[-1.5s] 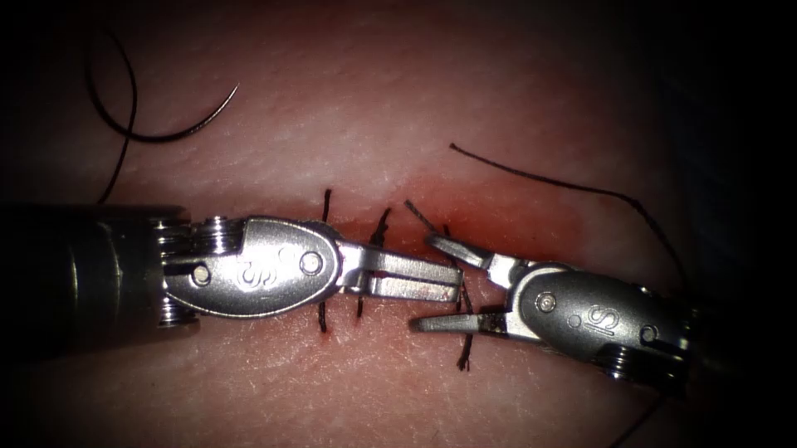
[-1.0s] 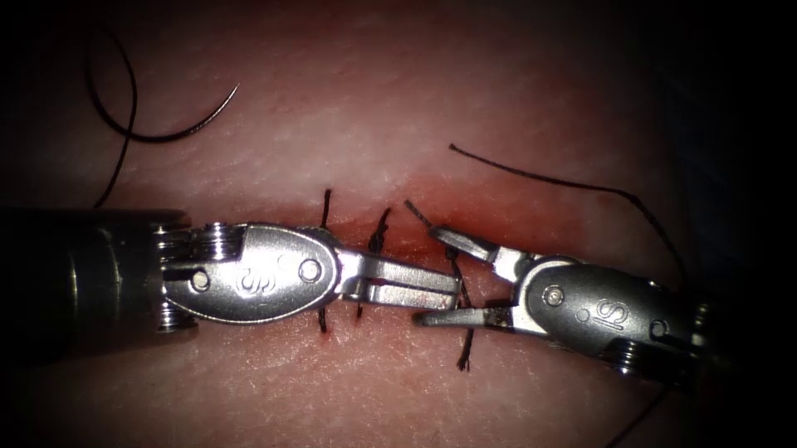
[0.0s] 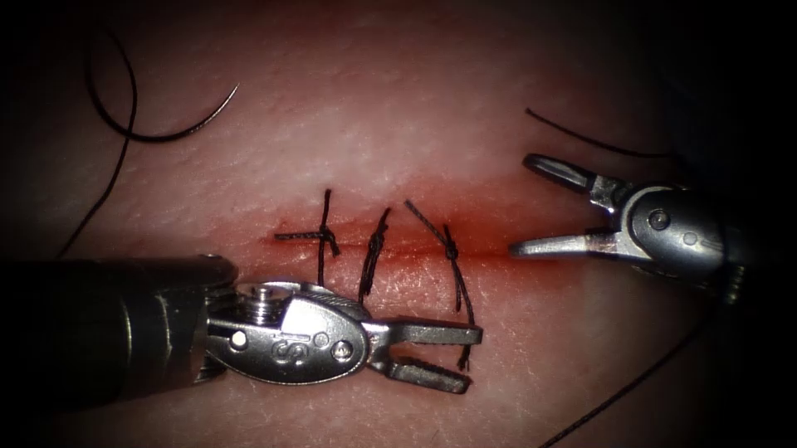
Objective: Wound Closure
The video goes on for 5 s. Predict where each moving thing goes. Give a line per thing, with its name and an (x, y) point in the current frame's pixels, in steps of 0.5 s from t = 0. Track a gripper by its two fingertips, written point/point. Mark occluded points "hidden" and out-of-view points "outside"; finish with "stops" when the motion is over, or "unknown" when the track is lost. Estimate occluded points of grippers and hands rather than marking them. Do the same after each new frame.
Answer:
short black suture tail: (470, 329) (468, 330) (467, 332) (463, 333) (458, 329) (457, 317) (460, 311) (455, 314) stops
long black suture thread: (673, 261) (673, 261) (674, 261) (675, 262) (674, 262) (673, 261) (673, 261) (664, 259) (640, 257) (617, 255) (597, 254)
left gripper: (482, 335)/(470, 386) (491, 331)/(470, 387) (499, 327)/(470, 389) (497, 336)/(475, 380) (482, 351)/(477, 364) (474, 337)/(468, 353) (478, 326)/(471, 343) (487, 330)/(479, 347) stops
right gripper: (524, 161)/(511, 250) (525, 167)/(512, 256) (526, 174)/(513, 262) (529, 181)/(515, 268) (524, 195)/(514, 280) (507, 223)/(503, 305) (489, 241)/(487, 322) (440, 250)/(443, 324) (415, 249)/(422, 321) (390, 248)/(401, 318) (370, 250)/(383, 314)

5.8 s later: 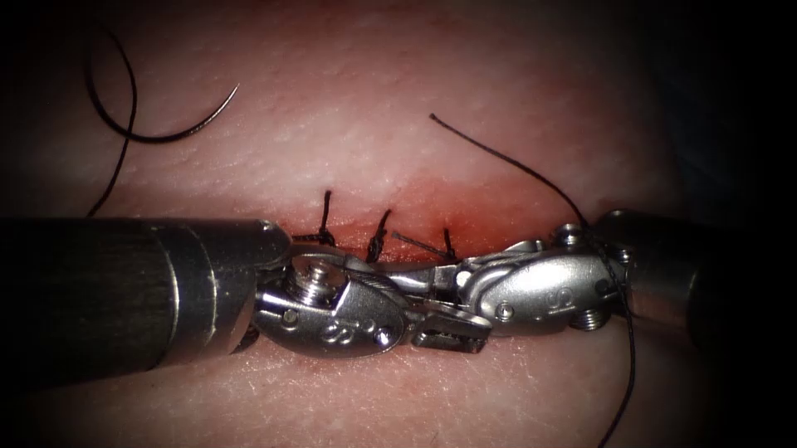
short black suture tail: (455, 314) (455, 317) (454, 323) (453, 324) (453, 324) (453, 324) (455, 325) (455, 333) (462, 355) (493, 386) (504, 399)
long black suture thread: (595, 253) (596, 251) (605, 249) (602, 250) (588, 251) (584, 249) (589, 249) (633, 251) (667, 257) (691, 271) (704, 277)
left gripper: (489, 327)/(482, 346) (492, 331)/(483, 351) (490, 340)/(481, 360) (489, 343)/(479, 363) (490, 342)/(480, 362) (492, 342)/(482, 362) (493, 342)/(483, 362) (491, 354)/(482, 372) (501, 380)/(491, 399) (530, 409)/(521, 427) (543, 421)/(538, 442)
right gripper: (364, 271)/(371, 294) (369, 253)/(378, 305) (380, 238)/(388, 312) (377, 239)/(385, 313) (365, 242)/(374, 313) (356, 262)/(362, 300) (370, 240)/(376, 312) (416, 223)/(406, 304) (464, 210)/(449, 293) (523, 200)/(503, 282) (547, 190)/(523, 274)

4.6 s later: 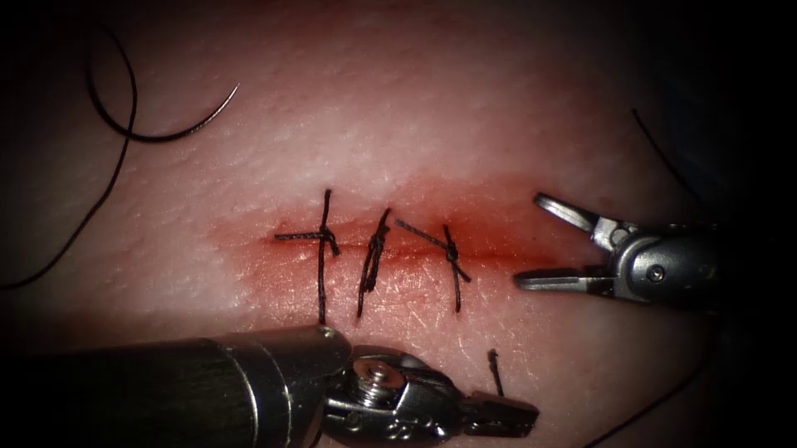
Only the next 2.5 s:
short black suture tail: (501, 392) (492, 390) (431, 353) (387, 357) (378, 356) (377, 356)
long black suture thread: (695, 274) (703, 277) (699, 276) (691, 266) (687, 258) (687, 259)
left gripper: (537, 414)/(528, 432) (530, 408)/(521, 443) (460, 359)/(435, 446) (380, 360)/(361, 446) (333, 367)/(318, 446) (334, 372)/(316, 446)

